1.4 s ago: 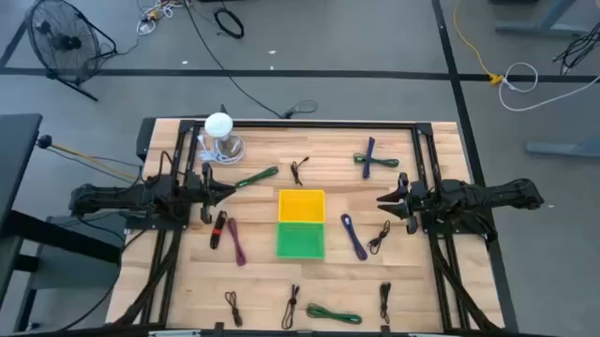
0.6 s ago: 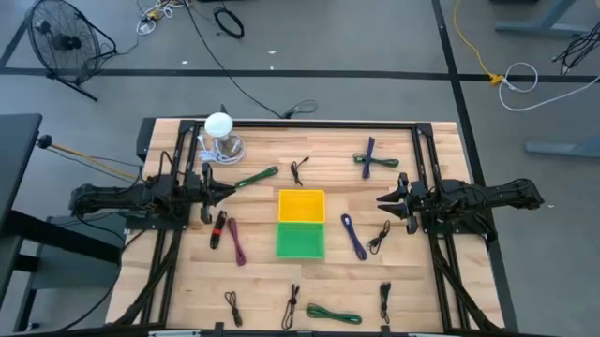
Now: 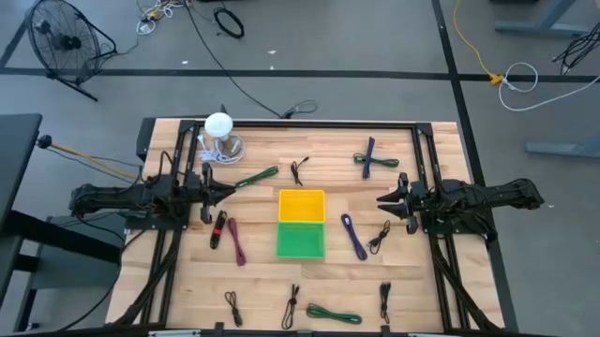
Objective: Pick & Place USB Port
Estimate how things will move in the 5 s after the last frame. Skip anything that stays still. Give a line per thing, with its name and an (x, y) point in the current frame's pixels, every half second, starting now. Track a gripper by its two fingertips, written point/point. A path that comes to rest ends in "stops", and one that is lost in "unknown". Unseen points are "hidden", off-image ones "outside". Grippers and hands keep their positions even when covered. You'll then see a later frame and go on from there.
robot's left gripper: (235, 188)/(236, 191) (235, 188)/(236, 191) (236, 190)/(236, 192) (235, 184)/(235, 187) (233, 178)/(234, 180) (232, 174)/(233, 176) (232, 150)/(237, 158) (247, 161)/(251, 172) (252, 166)/(255, 176) (251, 173)/(254, 183) (253, 179)/(253, 181)
robot's right gripper: (378, 206)/(377, 200) (378, 206)/(377, 200) (378, 206)/(377, 200) (378, 207)/(377, 201) (384, 198)/(383, 192) (390, 176)/(390, 170) (388, 168)/(390, 163) (382, 172)/(384, 167) stops

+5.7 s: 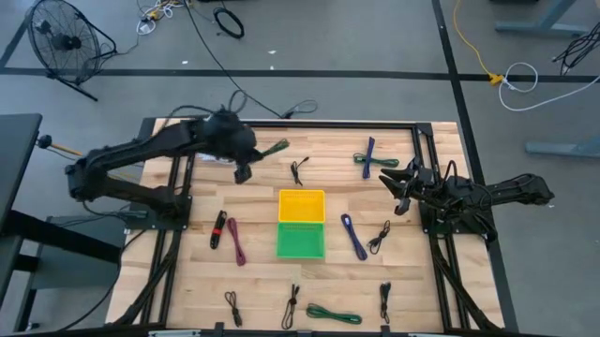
green bundled cable: (266, 153) (284, 199) (292, 205) (298, 201) (303, 199) (306, 202) stops
robot's left gripper: (263, 159)/(263, 160) (281, 204)/(281, 205) (299, 240)/(299, 241) (298, 199)/(298, 200) (302, 203)/(302, 204) (301, 201)/(302, 204) (301, 197)/(302, 200) (291, 160)/(293, 164) (282, 149)/(290, 157) (285, 160)/(294, 166) (290, 161)/(299, 167)

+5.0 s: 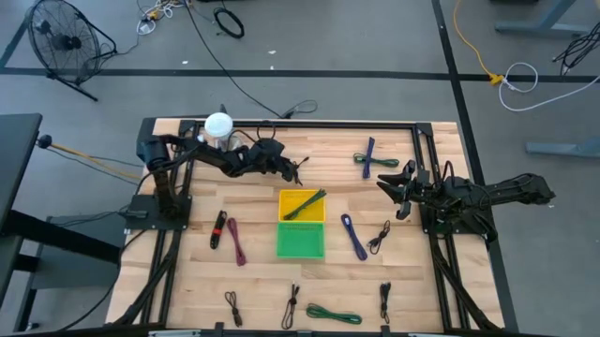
black USB cable: (297, 170) (297, 170) (297, 170) (297, 169) (305, 164) (312, 167) (316, 176) (319, 186) (322, 197) (324, 209) (319, 218)
robot's left gripper: (290, 161)/(299, 167) (292, 162)/(298, 167) (292, 165)/(297, 169) (294, 166)/(294, 166) (304, 152)/(304, 152) (322, 168)/(322, 168) (325, 182)/(325, 182) (325, 180)/(325, 180) (319, 170)/(319, 172) (295, 163)/(296, 166) (276, 167)/(278, 172)
robot's right gripper: (377, 182)/(378, 177) (377, 182)/(378, 177) (377, 182)/(378, 177) (377, 182)/(378, 177) (374, 186)/(375, 179) (349, 184)/(351, 177) (329, 190)/(331, 176) (325, 185)/(325, 183) (327, 184)/(327, 183) (328, 201)/(328, 200) (310, 246)/(310, 245)

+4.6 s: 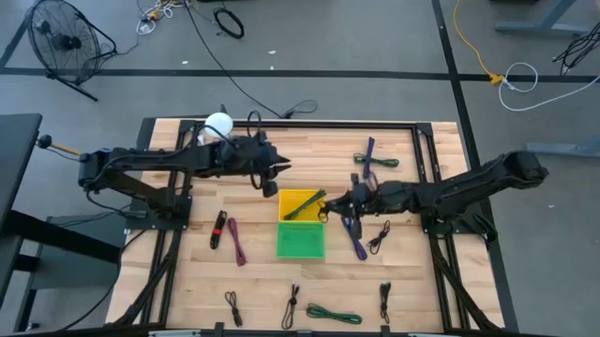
black USB cable: (324, 212) (318, 219) (312, 227) (306, 234) stops
blue bundled cable: (353, 237) (353, 237) (353, 237) (353, 237) (353, 237) (353, 237) hidden hidden hidden (351, 204) (339, 187)
black USB cable: (379, 239) (379, 239) (379, 239) (379, 239) (379, 239) (379, 239) (379, 239) (379, 239) (383, 234) (389, 229) (391, 228)
robot's left gripper: (289, 162)/(290, 167) (276, 167)/(277, 172) (272, 170)/(274, 175) (271, 170)/(273, 175) (271, 170)/(273, 175) (271, 170)/(273, 175) (271, 170)/(273, 175) (271, 170)/(273, 175) (271, 170)/(273, 175) (272, 170)/(274, 175) (291, 172)/(292, 178)
robot's right gripper: (325, 209)/(325, 208) (308, 250)/(308, 249) (309, 240)/(309, 239) (309, 237)/(311, 226) (308, 227)/(311, 215) (347, 228)/(352, 217) (351, 233)/(358, 224) (350, 238)/(356, 229) (354, 234)/(354, 233) (354, 212)/(354, 212) (338, 186)/(338, 186)

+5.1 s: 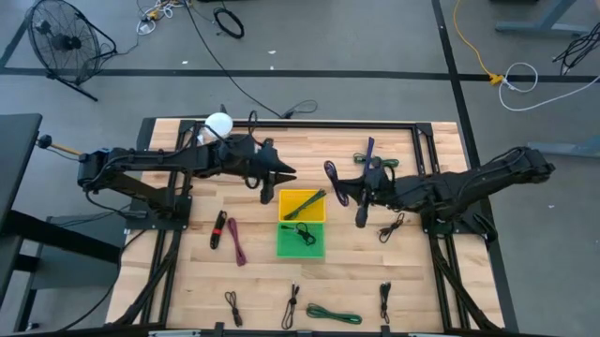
blue bundled cable: (337, 183) (325, 175) (314, 170) (307, 171) (306, 171) (305, 170) (302, 167) (295, 182) (299, 196) (300, 198) (302, 200)
robot's left gripper: (296, 173)/(296, 178) (304, 167)/(303, 174) (304, 173)/(303, 179) (307, 172)/(306, 179) (313, 177)/(313, 184) (312, 179)/(312, 181) (303, 172)/(303, 173) (291, 188)/(292, 189) (294, 201)/(294, 202) stops
robot's right gripper: (335, 183)/(335, 183) (328, 174)/(328, 174) (311, 170)/(311, 170) (307, 170)/(307, 170) (307, 171)/(307, 171) (306, 175)/(307, 173) (319, 176)/(322, 166) stops

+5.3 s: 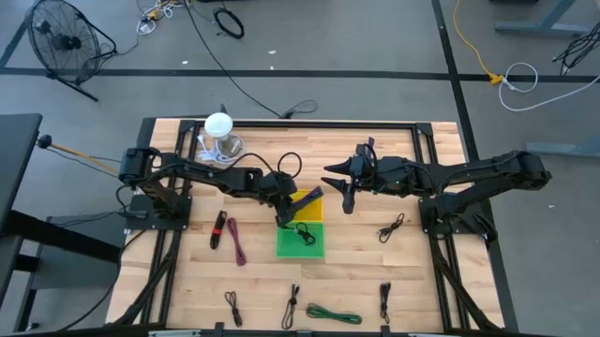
maroon bundled cable: (236, 242) (236, 242) (236, 242) hidden (239, 237) (247, 227) (257, 214) (268, 203) (281, 197) (294, 190) (298, 187)
black cable with red strap: (217, 229) (217, 229) (217, 229) (217, 229) (217, 229) (214, 230) (209, 230) stops
robot's left gripper: (292, 201)/(294, 206) (279, 199)/(280, 205) (236, 236)/(233, 243) (239, 246)/(235, 252) (237, 241)/(233, 246) (237, 241)/(234, 243) (251, 227)/(250, 228) (272, 198)/(272, 200) (286, 186)/(287, 188) (302, 190)/(302, 192) (306, 186)/(306, 188)
robot's right gripper: (322, 178)/(324, 168) (323, 180)/(326, 171) (324, 182)/(326, 173) (324, 182)/(326, 173) (323, 186)/(326, 177) (323, 187)/(325, 178) (323, 187)/(325, 178) (320, 186)/(322, 176) (308, 192)/(309, 181) (304, 191)/(305, 180) (304, 191)/(305, 180)

